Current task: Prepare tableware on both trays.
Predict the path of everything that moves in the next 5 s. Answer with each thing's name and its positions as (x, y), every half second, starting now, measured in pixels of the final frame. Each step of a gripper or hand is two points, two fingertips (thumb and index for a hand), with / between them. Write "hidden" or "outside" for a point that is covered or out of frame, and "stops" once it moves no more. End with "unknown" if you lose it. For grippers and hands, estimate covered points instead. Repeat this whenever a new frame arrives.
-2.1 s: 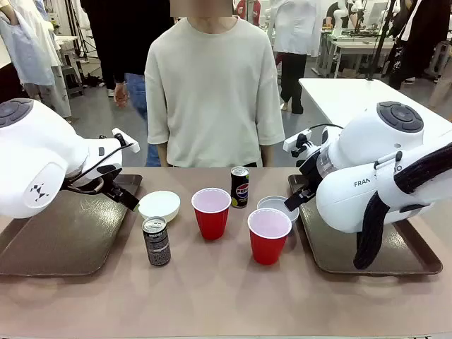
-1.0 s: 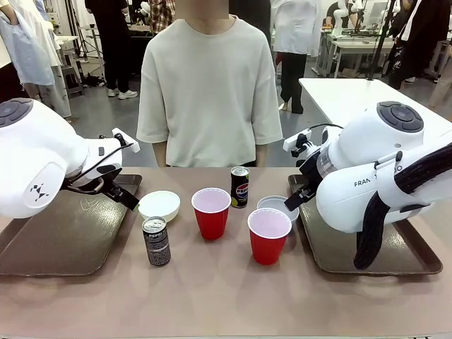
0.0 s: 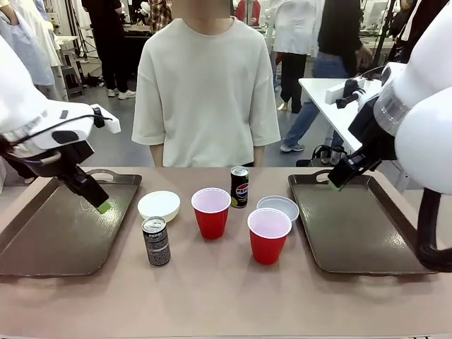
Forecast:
red plastic cup: (211, 213) (211, 213) (211, 213) (211, 213) (211, 213) (211, 213) (211, 213) (211, 213) (211, 213) (218, 199) (260, 171)
hand on the right: outside outside outside outside outside outside outside (236, 124)/(231, 136) (204, 156)/(218, 172) (197, 175)/(213, 198) (246, 152)/(263, 168)
robot's left gripper: (105, 208)/(82, 189) (105, 208)/(82, 190) (72, 171)/(68, 173) (19, 163)/(34, 178) (23, 162)/(34, 180) (21, 165)/(32, 183) (21, 165)/(31, 183) (21, 165)/(31, 184) (29, 168)/(36, 185) (107, 170)/(86, 166) (132, 191)/(108, 176)
robot's right gripper: (367, 167)/(334, 185) (372, 168)/(339, 187) (395, 170)/(375, 160) (419, 168)/(420, 143) (411, 189)/(410, 166) (417, 187)/(416, 162) stops

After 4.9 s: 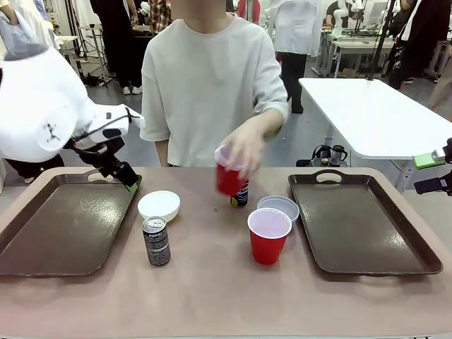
red plastic cup: (231, 169) (348, 178) (356, 190) stops
black Pepsi can: (156, 241) (156, 241) (156, 241) (156, 241) (156, 241) (156, 241) (156, 241) (156, 241) (156, 241) (156, 241) (169, 202)
white bowl: (159, 207) (159, 207) (159, 207) (159, 207) (159, 202) (148, 186) (120, 177) (82, 174) (61, 179) (51, 189) (43, 200)
hand on the left: outside outside outside outside outside outside outside (165, 153)/(162, 158) (166, 177)/(157, 183) (169, 216)/(147, 224) (177, 193)/(163, 201)
hand on the right: (219, 147)/(227, 168) (330, 172)/(372, 172) (334, 179)/(370, 175) (326, 143)/(333, 136) outside outside outside outside outside outside outside
robot's left gripper: (132, 189)/(108, 175) (135, 192)/(112, 179) (152, 205)/(134, 195) (152, 200)/(143, 196) (148, 200)/(148, 200) (137, 192)/(136, 192) (114, 161)/(113, 161) (88, 165)/(87, 165) (25, 179)/(24, 179) (21, 183)/(20, 183) (40, 199)/(39, 199)

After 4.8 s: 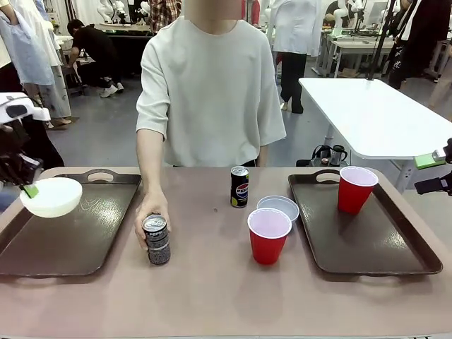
black Pepsi can: (156, 239) (189, 145) (210, 77) (171, 121) (73, 184) (73, 190) stops
white bowl: (51, 197) (30, 203) (20, 210) (49, 220) (62, 230) stops
hand on the left: (169, 230)/(143, 239) (189, 137)/(192, 144) (202, 71)/(225, 78) (174, 119)/(177, 125) (83, 177)/(57, 177) (89, 149)/(79, 156) (92, 133)/(92, 143) outside outside outside outside
robot's left gripper: (34, 195)/(33, 195) (21, 198)/(20, 198) outside (36, 220)/(35, 220) (60, 227)/(34, 223) (52, 223)/(31, 220) (48, 218)/(21, 217) (51, 163)/(42, 186) (61, 163)/(53, 191) stops
robot's right gripper: (417, 188)/(415, 164) (417, 188)/(415, 164) (417, 188)/(415, 163) (417, 188)/(415, 163) (417, 188)/(415, 163) (417, 188)/(415, 163) (417, 188)/(415, 163) (417, 187)/(416, 163) (418, 187)/(416, 163) (418, 187)/(416, 163) (416, 183)/(398, 169)

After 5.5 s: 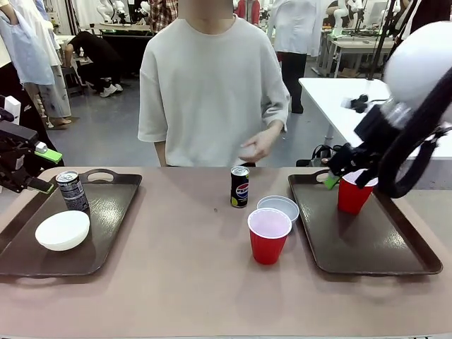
black Pepsi can: (239, 187) (237, 188) (222, 146) (216, 108) (224, 92) (283, 151) (317, 187) stops
hand on the right: (241, 145)/(239, 157) (228, 177)/(239, 189) (215, 144)/(214, 152) (216, 107)/(204, 111) (229, 91)/(215, 91) (278, 148)/(288, 144) (304, 177)/(327, 170) outside outside outside outside
robot's right gripper: (360, 185)/(331, 185) (350, 187)/(322, 187) (352, 207)/(323, 211) (335, 210)/(306, 214) (337, 211)/(308, 215) (390, 212)/(356, 221) (405, 214)/(369, 222) (392, 208)/(357, 212) (351, 216)/(316, 215) (349, 219)/(314, 218) (334, 203)/(300, 202)

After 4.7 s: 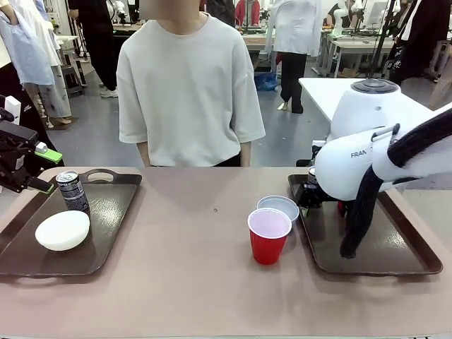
red plastic cup: (268, 235) (268, 235) (268, 235) (268, 234) (268, 234) (246, 188) (194, 76) (189, 89) (104, 165) (106, 180) (107, 182)
hand on the left: outside outside (169, 167)/(162, 174) (199, 184)/(192, 194) (235, 204)/(228, 220) (233, 178)/(233, 195) (174, 82)/(192, 92) (163, 91)/(177, 100) (117, 147)/(102, 148) (112, 153)/(101, 154) (100, 139)/(93, 145)
robot's right gripper: (341, 215)/(306, 214) (329, 199)/(295, 197) (318, 201)/(286, 198) (312, 208)/(280, 205) (379, 221)/(338, 226) (396, 213)/(352, 220) (395, 215)/(352, 222) (348, 206)/(310, 209) (312, 199)/(278, 195) (309, 203)/(276, 199) (308, 213)/(280, 210)

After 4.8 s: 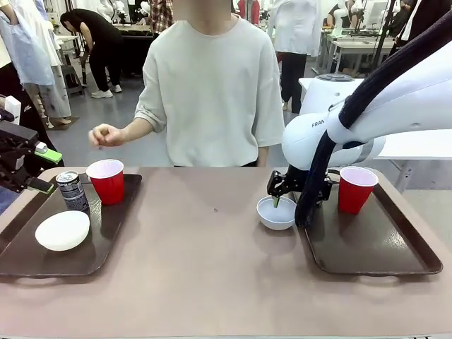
blue-grey bowl: (278, 213) (278, 213) (276, 213) (272, 216) (284, 210) (328, 201) (369, 203) (362, 222) (355, 230) stops
robot's right gripper: (309, 209)/(276, 206) (304, 216)/(282, 214) (294, 215)/(288, 214) (291, 216)/(290, 216) (304, 205)/(303, 205) (352, 196)/(350, 196) (389, 196)/(388, 196) (381, 216)/(380, 217) (384, 219)/(359, 222) (379, 209)/(355, 211) (360, 204)/(327, 194)

